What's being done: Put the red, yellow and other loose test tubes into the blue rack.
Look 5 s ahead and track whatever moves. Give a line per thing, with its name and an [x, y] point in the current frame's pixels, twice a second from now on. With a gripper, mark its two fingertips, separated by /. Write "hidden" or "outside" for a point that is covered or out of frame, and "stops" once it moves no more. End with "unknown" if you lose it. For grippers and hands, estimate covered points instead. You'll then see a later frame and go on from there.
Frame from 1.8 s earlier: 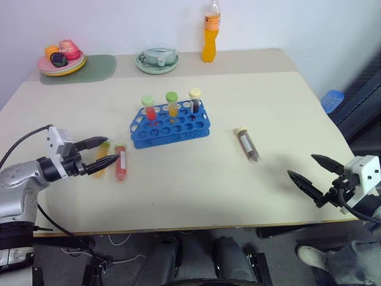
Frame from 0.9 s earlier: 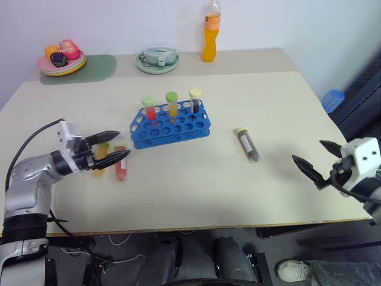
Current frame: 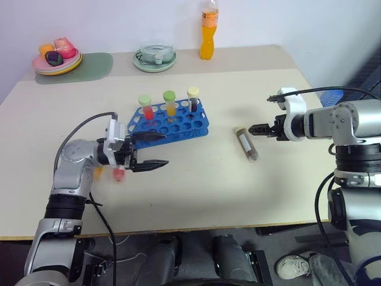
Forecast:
brown test tube with cream cap: [246, 144] [246, 144] [254, 144] [255, 143] [236, 127] [198, 157] [202, 180] [199, 176] [199, 164] [198, 161] [198, 158]
left gripper: [167, 136]/[169, 161] [168, 143]/[170, 168] [166, 145]/[169, 170] [163, 144]/[168, 170] [163, 141]/[168, 166] [163, 141]/[167, 166] [167, 159]/[168, 185] [171, 157]/[171, 184] [166, 158]/[166, 184] [156, 154]/[158, 180] [150, 152]/[152, 177]
right gripper: [253, 128]/[248, 130] [244, 130]/[237, 133] [251, 132]/[242, 137] [251, 134]/[243, 140] [239, 124]/[230, 130] [232, 122]/[227, 124] [216, 164]/[213, 168] [214, 153]/[208, 177] [206, 154]/[198, 177] [198, 153]/[191, 170] [193, 151]/[187, 164]

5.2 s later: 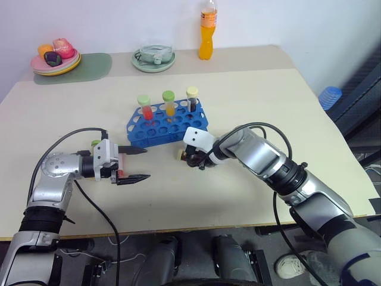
brown test tube with cream cap: [198, 157] [218, 159] [238, 148] [250, 139] [253, 135] [251, 134] [236, 132] [201, 95] [196, 110] [190, 109] [188, 109]
yellow test tube with green cap: [96, 160] [98, 159] [97, 160] [96, 160] [94, 161] [92, 162] [91, 163] [93, 161] [90, 164] stops
red test tube with pale green cap: [118, 163] [120, 162] [119, 163] [117, 163] [116, 164] [114, 165] [112, 166] [114, 164] [111, 166] stops
left gripper: [148, 151]/[151, 176] [151, 148]/[154, 173] [153, 147]/[156, 172] [155, 147]/[158, 172] [155, 150]/[158, 174] [153, 153]/[157, 177] [152, 150]/[157, 175] [152, 149]/[157, 174] [142, 135]/[151, 157] [136, 138]/[148, 156] [134, 135]/[147, 153]
right gripper: [192, 151]/[187, 161] [213, 152]/[209, 161] [234, 141]/[226, 152] [248, 133]/[236, 144] [252, 128]/[241, 139] [250, 126]/[241, 136] [234, 122]/[225, 133] [206, 85]/[191, 91] [201, 101]/[188, 105] [195, 99]/[183, 104] [192, 99]/[180, 103]

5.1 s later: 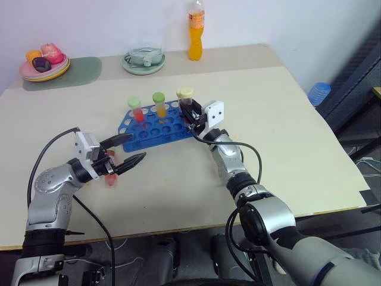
brown test tube with cream cap: [187, 108] [187, 113] [189, 118] [191, 118] [195, 118] [199, 117] [199, 117] [198, 117] [197, 117] [201, 118] [201, 118]
yellow test tube with green cap: [88, 166] [88, 166] [88, 166] [90, 165] [94, 162] [97, 159] [97, 159] [98, 157] [104, 144] [134, 96] [169, 103]
red test tube with pale green cap: [110, 168] [110, 168] [110, 168] [112, 167] [115, 165] [119, 163] [120, 162] [120, 162] [121, 162] [128, 160] [127, 161]
left gripper: [133, 135]/[146, 153] [133, 135]/[147, 154] [128, 124]/[143, 139] [117, 109]/[134, 119] [109, 121]/[119, 129] [100, 132]/[105, 139] [99, 141]/[108, 148] [101, 144]/[110, 151] [109, 132]/[112, 136] [131, 81]/[140, 82] [165, 90]/[179, 94]
right gripper: [192, 99]/[179, 103] [192, 99]/[176, 107] [198, 97]/[178, 111] [205, 104]/[188, 122] [208, 120]/[198, 144] [211, 136]/[209, 167] [210, 141]/[210, 173] [210, 139]/[209, 172] [210, 136]/[208, 169] [213, 131]/[209, 162] [228, 131]/[219, 161]

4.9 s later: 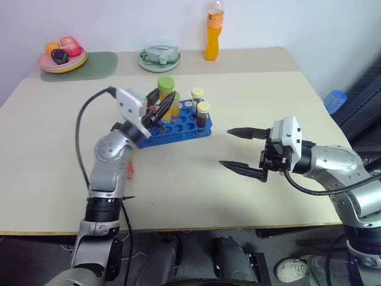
yellow test tube with green cap: [166, 101] [181, 112] [181, 114] [180, 117] [178, 121] stops
red test tube with pale green cap: [128, 161] [125, 161] [124, 161] [124, 161] [125, 161] [126, 161] [126, 161] [125, 161] [124, 160] [117, 162] [112, 151]
left gripper: [161, 87]/[176, 91] [178, 101]/[191, 107] [178, 104]/[191, 109] [177, 107]/[189, 112] [174, 95]/[196, 112] [145, 91]/[162, 101] [121, 126]/[124, 133] [117, 142]/[126, 148] [115, 146]/[132, 151] [107, 153]/[124, 153] [105, 141]/[118, 140]
right gripper: [226, 131]/[218, 161] [233, 129]/[222, 158] [238, 130]/[226, 159] [242, 133]/[229, 161] [241, 134]/[229, 161] [232, 132]/[222, 159] [223, 130]/[214, 157] [220, 131]/[211, 157] [223, 133]/[213, 158] stops

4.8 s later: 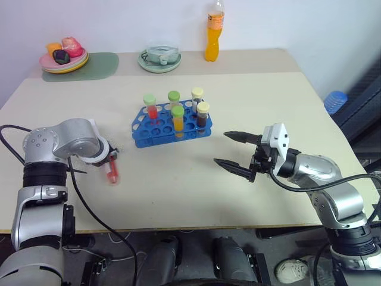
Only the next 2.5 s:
red test tube with pale green cap: [110, 165] [114, 131] [135, 104] [142, 112] [149, 119] [155, 126]
left gripper: [104, 156]/[116, 154] [107, 119]/[122, 119] [125, 91]/[142, 94] [134, 98]/[155, 104] [142, 106]/[167, 114] [149, 109]/[174, 122]
right gripper: [223, 133]/[213, 159] [222, 132]/[213, 158] [227, 135]/[218, 159] [234, 133]/[224, 158] [241, 132]/[229, 156] [247, 132]/[233, 155]

